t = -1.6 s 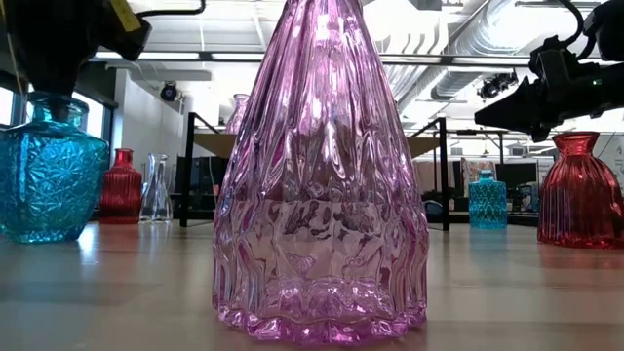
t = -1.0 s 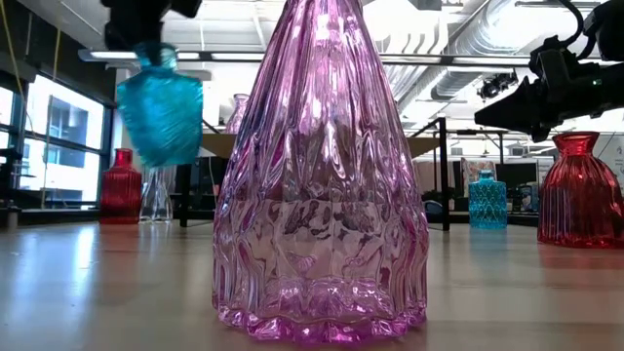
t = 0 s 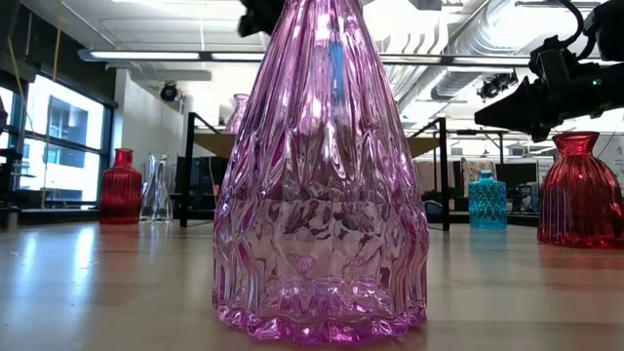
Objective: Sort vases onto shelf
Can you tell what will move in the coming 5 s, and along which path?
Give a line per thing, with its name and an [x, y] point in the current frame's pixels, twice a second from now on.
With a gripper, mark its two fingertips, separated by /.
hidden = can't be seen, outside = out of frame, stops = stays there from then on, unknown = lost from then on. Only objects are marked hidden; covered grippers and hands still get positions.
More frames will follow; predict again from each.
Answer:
robot's left gripper: [290, 45]/[291, 43] [323, 60]/[324, 59] [328, 69]/[329, 68] [329, 78]/[331, 77] [333, 76]/[336, 74] [332, 76]/[334, 74] [334, 77]/[337, 75] stops

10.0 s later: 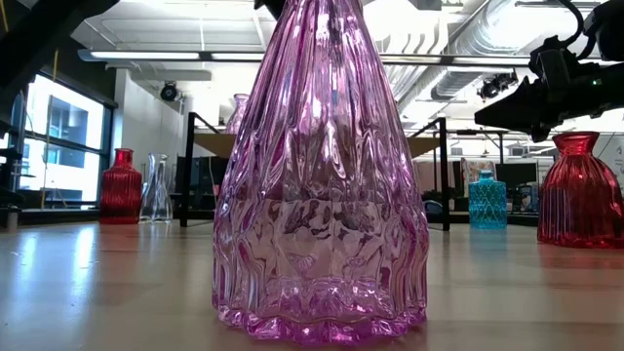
clear tapered glass vase: [157, 189] [157, 189] [157, 189] [157, 189] [157, 189] [157, 189] [157, 189] [156, 188] [157, 183] [160, 170] [172, 144]
robot's left gripper: [334, 86]/[345, 78] [316, 62]/[327, 54] [239, 50]/[249, 46] [191, 78]/[202, 77] [164, 122]/[176, 123] [162, 145]/[174, 145] [162, 159]/[175, 158] [162, 160]/[166, 160] [162, 159]/[163, 159] [161, 143]/[162, 143] [156, 107]/[156, 106]

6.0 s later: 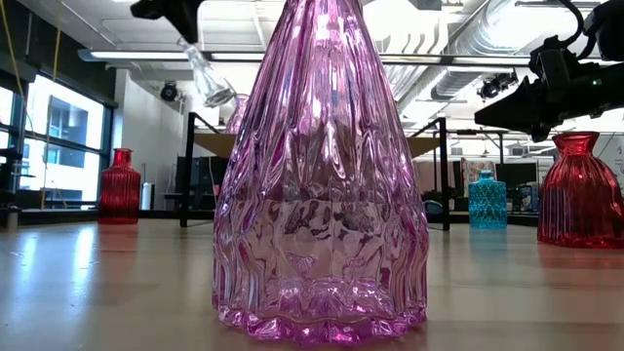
clear tapered glass vase: [208, 75] [253, 83] [274, 95] [279, 101] [281, 105] hidden hidden hidden hidden hidden hidden
robot's left gripper: [194, 44]/[195, 44] [237, 52]/[237, 51] [257, 61]/[257, 60] [262, 68]/[263, 68] [263, 71]/[264, 71] [264, 74]/[264, 74] [265, 79]/[266, 79] [267, 79]/[269, 77] [275, 75]/[278, 74] [283, 78]/[286, 77] [281, 79]/[284, 77]

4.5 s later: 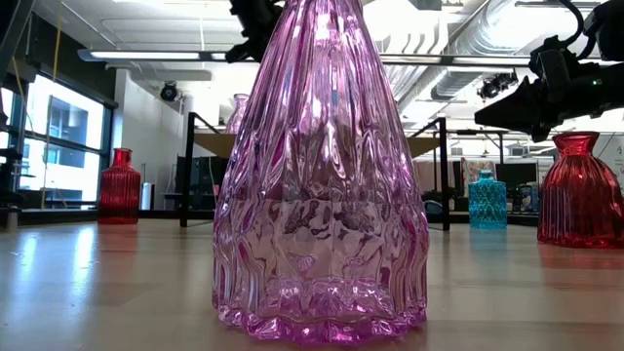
robot's left gripper: [283, 78]/[286, 77] [281, 79]/[284, 77] [283, 78]/[287, 76] [286, 77]/[291, 74] [278, 60]/[283, 57] [258, 67]/[263, 63] [270, 77]/[275, 74] [275, 77]/[281, 74] [274, 78]/[279, 75] [256, 64]/[261, 61] [206, 28]/[210, 23]

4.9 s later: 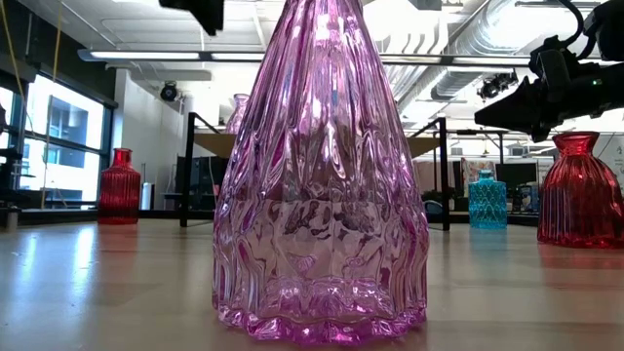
lilac ribbed bottle vase: hidden hidden hidden hidden hidden hidden hidden hidden [93, 92] [123, 88] [172, 76]
robot's left gripper: [212, 36]/[217, 32] [133, 13]/[136, 7] outside outside outside outside outside outside [28, 29]/[29, 26] [117, 48]/[118, 45] [156, 40]/[157, 38]

